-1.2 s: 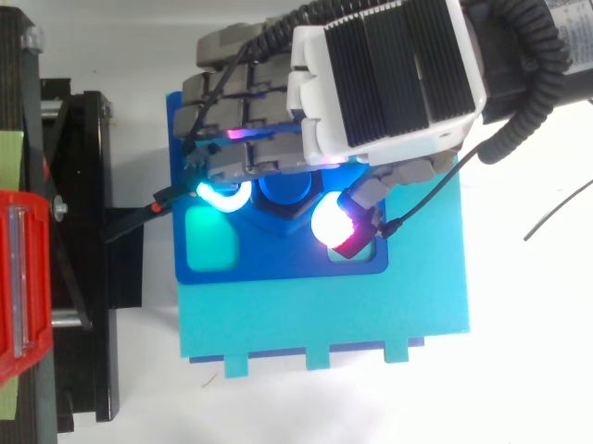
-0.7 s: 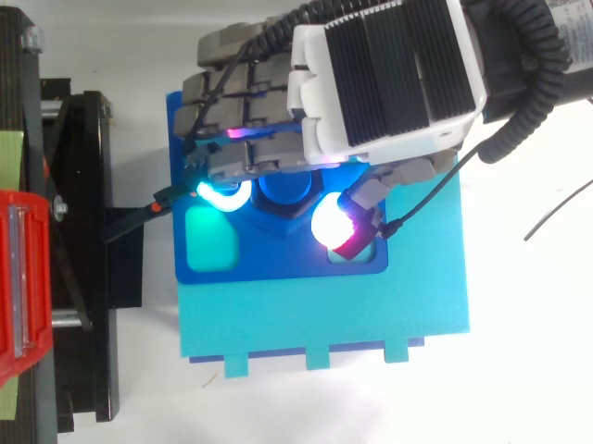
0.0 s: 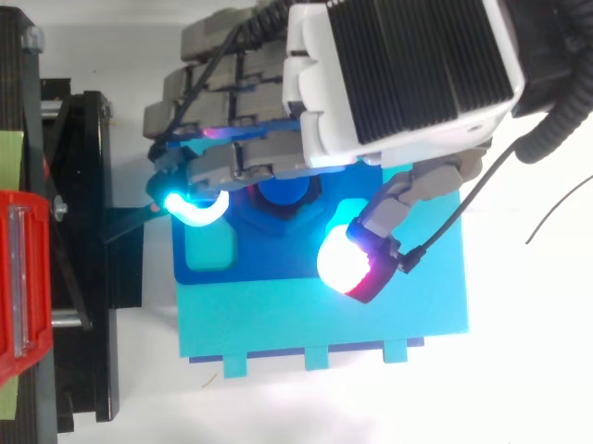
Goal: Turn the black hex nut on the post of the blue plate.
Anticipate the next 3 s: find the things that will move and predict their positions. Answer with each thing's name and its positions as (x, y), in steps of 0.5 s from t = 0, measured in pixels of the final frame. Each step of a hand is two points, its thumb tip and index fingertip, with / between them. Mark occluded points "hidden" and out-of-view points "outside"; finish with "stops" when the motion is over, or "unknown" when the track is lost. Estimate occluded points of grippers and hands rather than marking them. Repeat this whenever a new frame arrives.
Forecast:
five-fingered robot hand: (339, 262)/(199, 209) (440, 280)/(284, 204) (456, 207)/(312, 126) (472, 134)/(340, 47) (483, 60)/(358, 0) (486, 36)/(361, 0) (486, 37)/(361, 0)

